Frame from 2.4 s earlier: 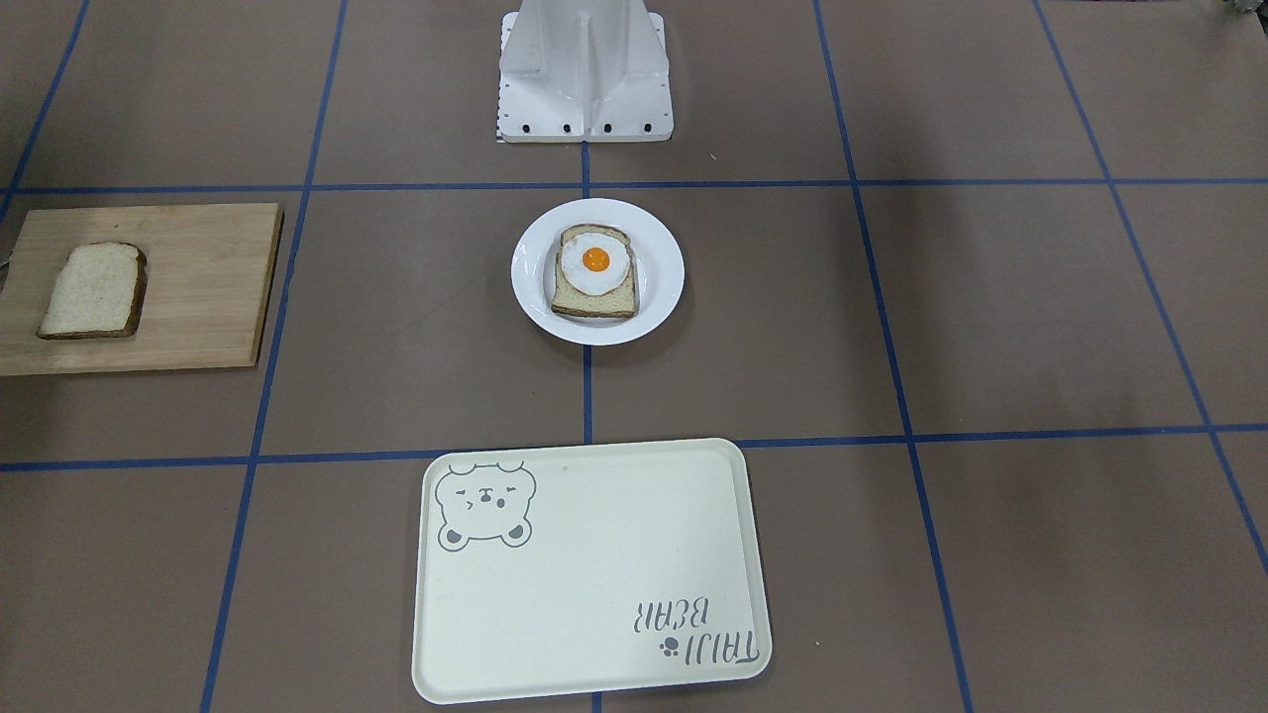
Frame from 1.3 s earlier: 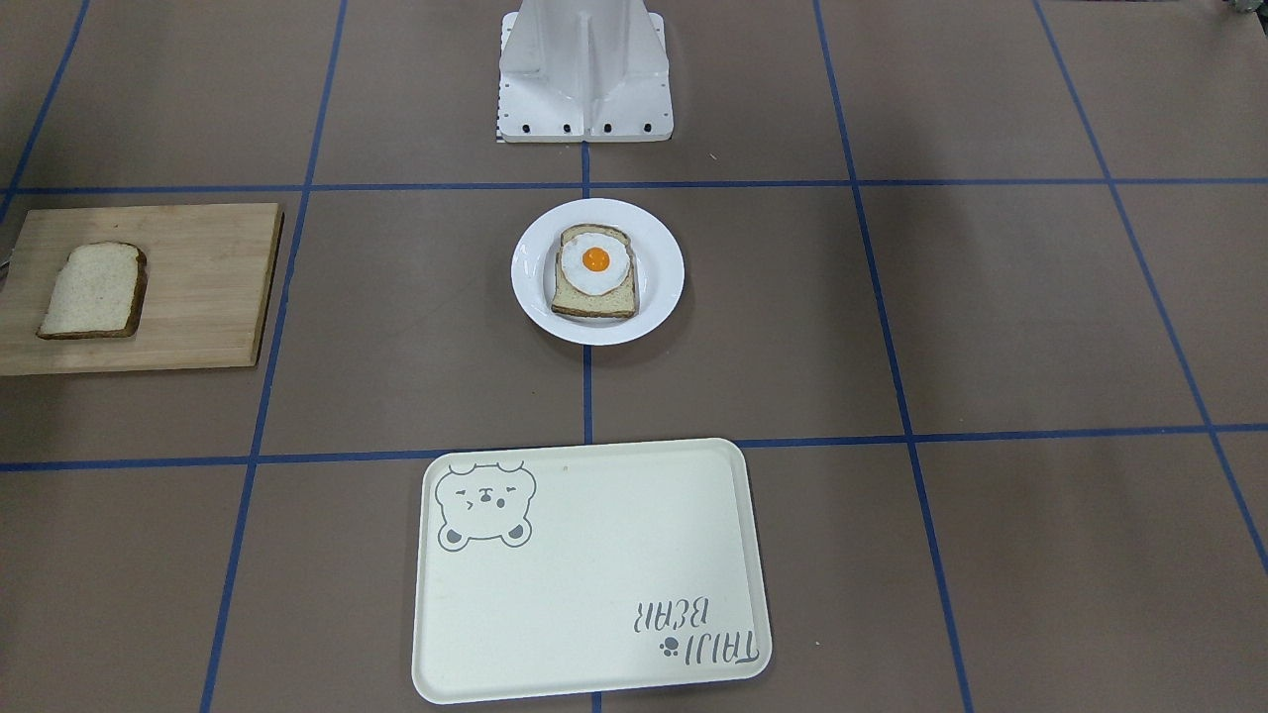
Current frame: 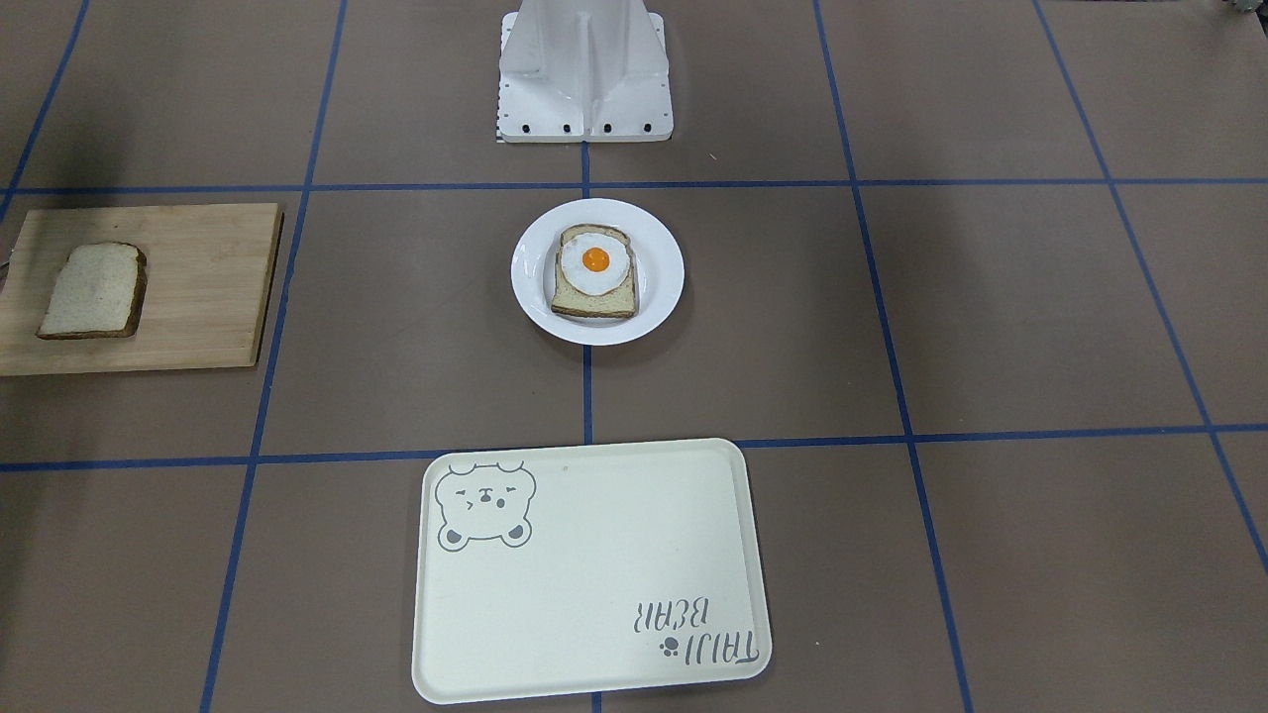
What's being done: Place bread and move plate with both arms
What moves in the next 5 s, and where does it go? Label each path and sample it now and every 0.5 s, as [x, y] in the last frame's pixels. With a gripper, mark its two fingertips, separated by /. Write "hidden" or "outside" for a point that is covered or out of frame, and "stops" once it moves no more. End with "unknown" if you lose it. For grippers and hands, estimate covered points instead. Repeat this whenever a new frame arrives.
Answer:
plain bread slice: [93, 291] [93, 291] [93, 291] [93, 291] [93, 291] [90, 285] [87, 278] [84, 271] [89, 267] [108, 263] [285, 263]
robot's right gripper: outside [48, 320]/outside [64, 309]/[29, 316] [75, 308]/[47, 314] [81, 309]/[57, 314] [80, 311]/[74, 312] [78, 303]/[73, 304] [49, 278]/[47, 279] [31, 258]/[29, 259] [56, 268]/[55, 269] [235, 267]/[234, 268]

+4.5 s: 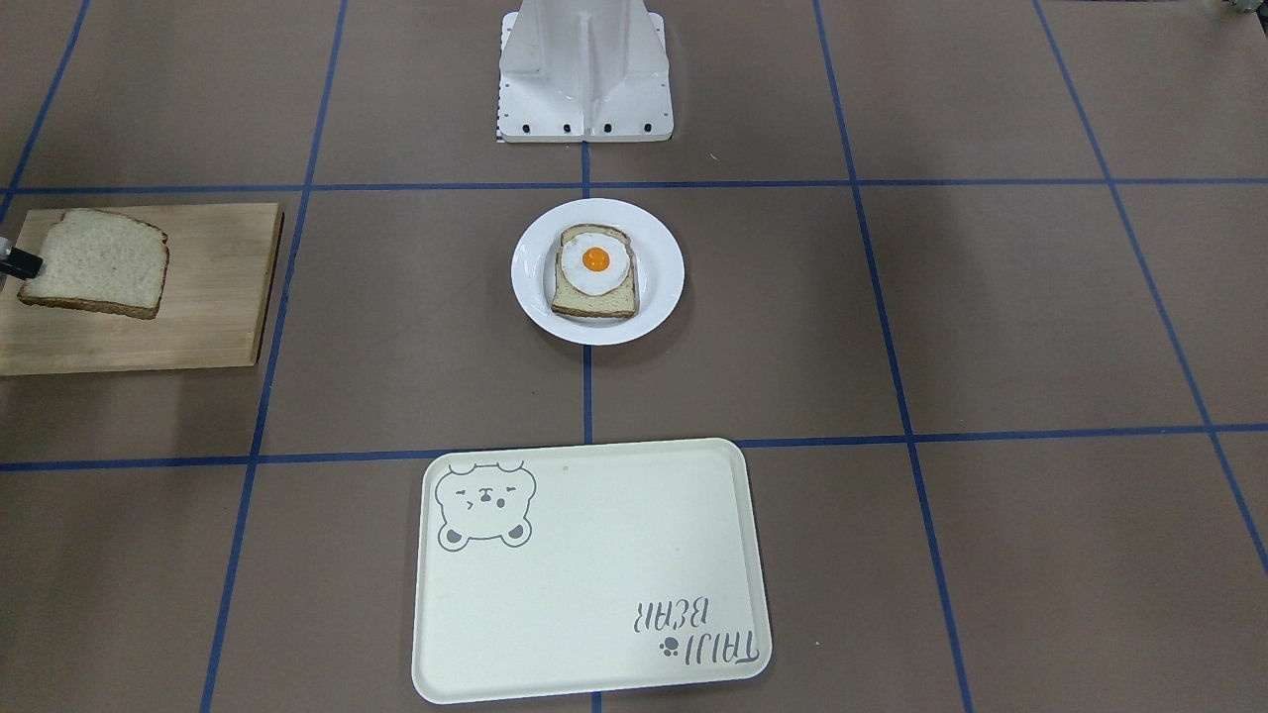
plain bread slice: [97, 263] [275, 263] [443, 250] [577, 239] [587, 244] [591, 248] [595, 252] stops
robot's left gripper: outside outside outside outside outside outside outside outside outside [1266, 306]/[1176, 272] [1036, 299]/[972, 270]
robot's right gripper: [52, 268]/[51, 269] [219, 267]/[218, 269] [456, 257]/[455, 258] [549, 234]/[547, 234] [556, 245]/[554, 246] [563, 259]/[562, 260] [568, 265]/[553, 275] [545, 281]/[493, 309] [377, 360]/[308, 376] [134, 391]/[43, 410] outside

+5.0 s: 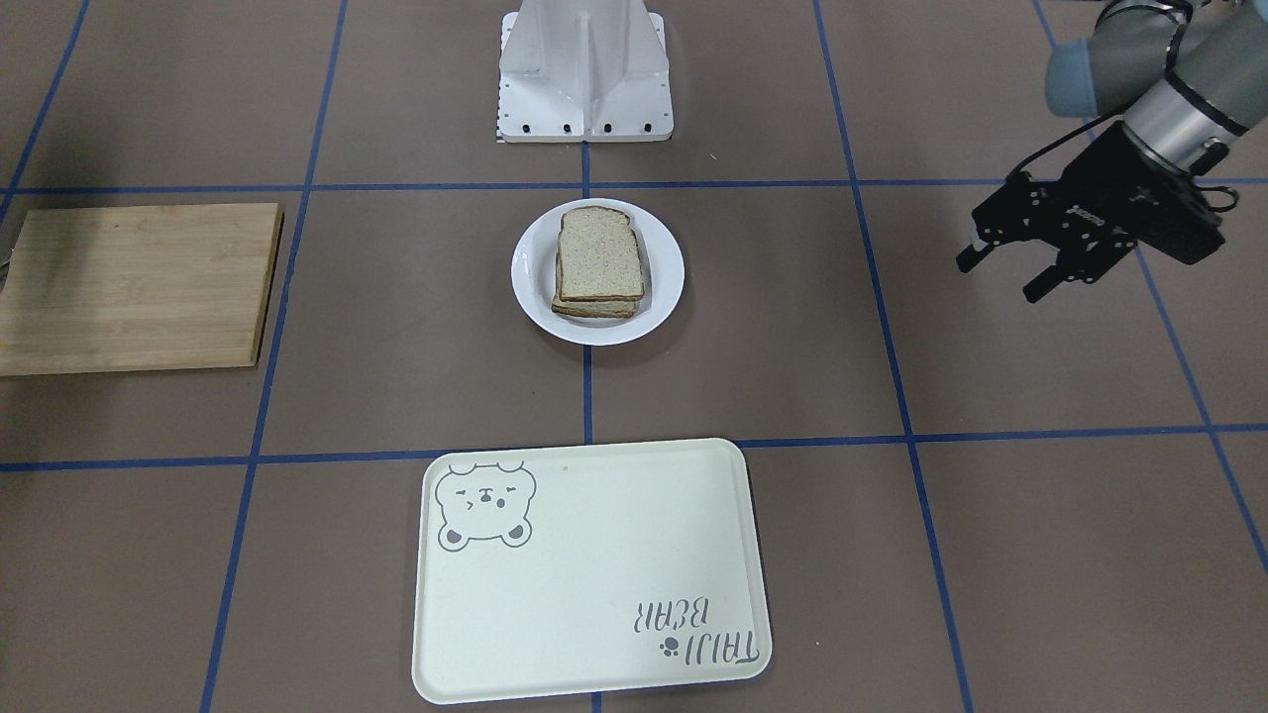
plain bread slice: [598, 255] [598, 255] [598, 255] [599, 256] [600, 257] [598, 257] [595, 257] [590, 255] [586, 252] [579, 250] [575, 264]
white round plate: [598, 271] [598, 271] [598, 271] [598, 271] [598, 271] [595, 271] [587, 271] [582, 270] [578, 268] [572, 267] [568, 280]
bread slice with fried egg: [594, 271] [594, 271] [594, 271] [594, 271] [594, 271] [592, 271] [587, 271] [582, 269] [576, 267] [570, 266] [566, 280]
robot's left gripper: [1027, 297]/[964, 268] [891, 263]/[841, 234] [789, 253]/[742, 230] [706, 251]/[668, 235] [685, 261]/[663, 252] [680, 264]/[661, 256] [664, 261]/[654, 257] [654, 258]/[648, 255] [650, 254]/[646, 252] [641, 247]/[638, 246] [632, 251]/[631, 250]

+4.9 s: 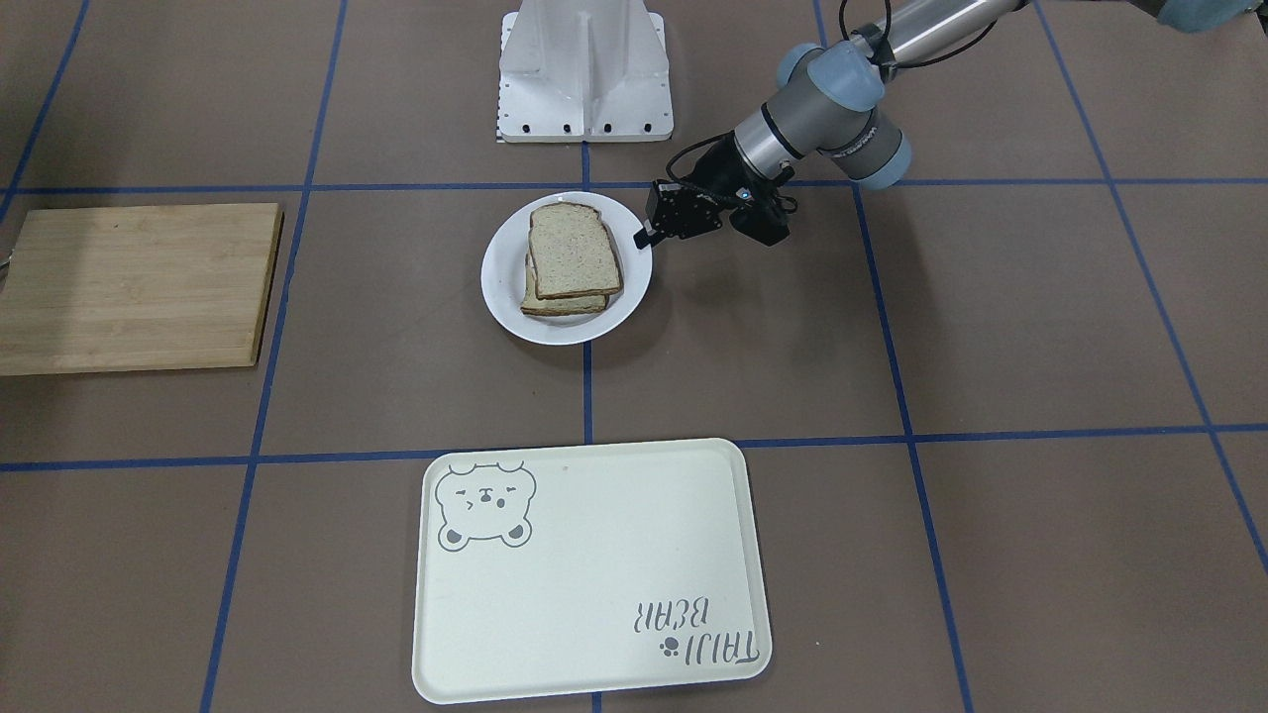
plain bread slice: [573, 252] [581, 309] [590, 367] [613, 457] [636, 539] [629, 546] [623, 554] stops
white round plate: [567, 267] [575, 323] [582, 378] [606, 466] [629, 549] [622, 560] [615, 571] stops
bread slice with fried egg: [565, 267] [573, 323] [580, 379] [603, 469] [625, 553] [617, 564] [609, 575] stops
robot's left gripper: [632, 249]/[630, 248] [634, 268]/[632, 267] [646, 307]/[645, 307] [663, 416]/[662, 417] [674, 484]/[673, 486] [656, 485]/[654, 488] [677, 427]/[651, 442] [746, 354]/[691, 355] [912, 329]/[841, 315] [1163, 321]/[1077, 295] outside

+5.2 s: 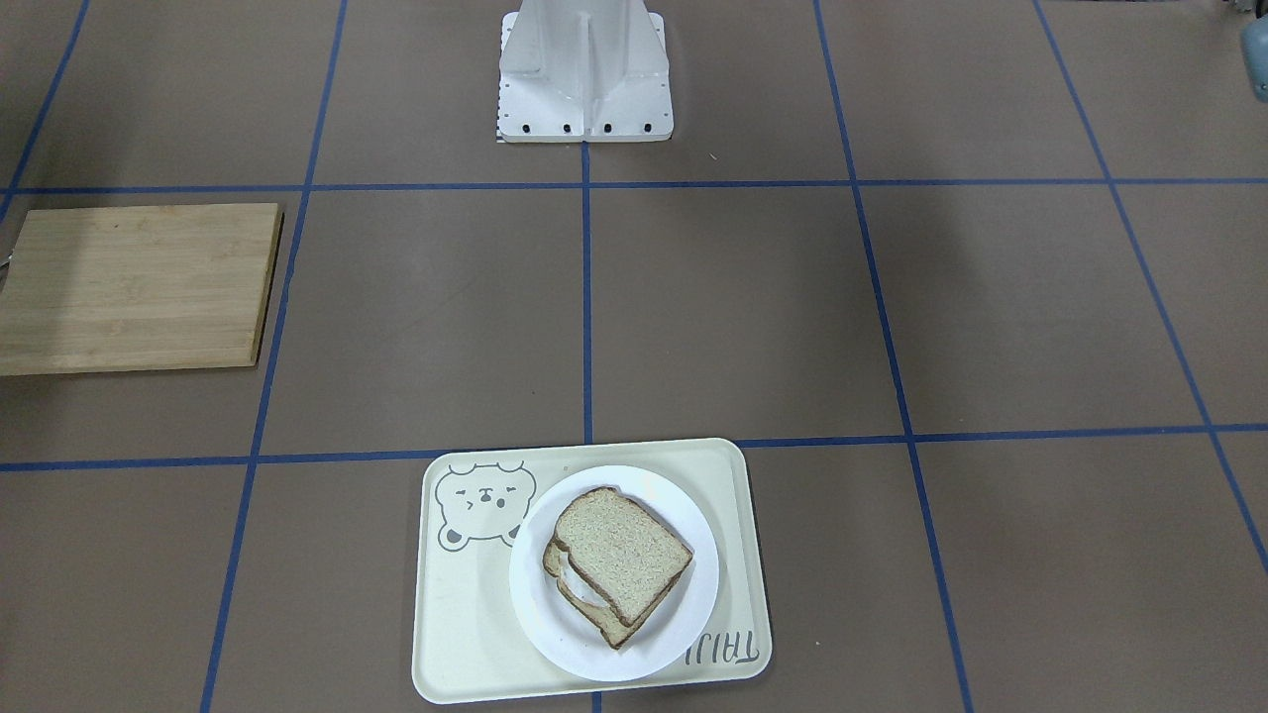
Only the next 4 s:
robot's left gripper: outside outside outside outside/[1264, 211] outside/[1262, 207] outside/[1262, 206] stops

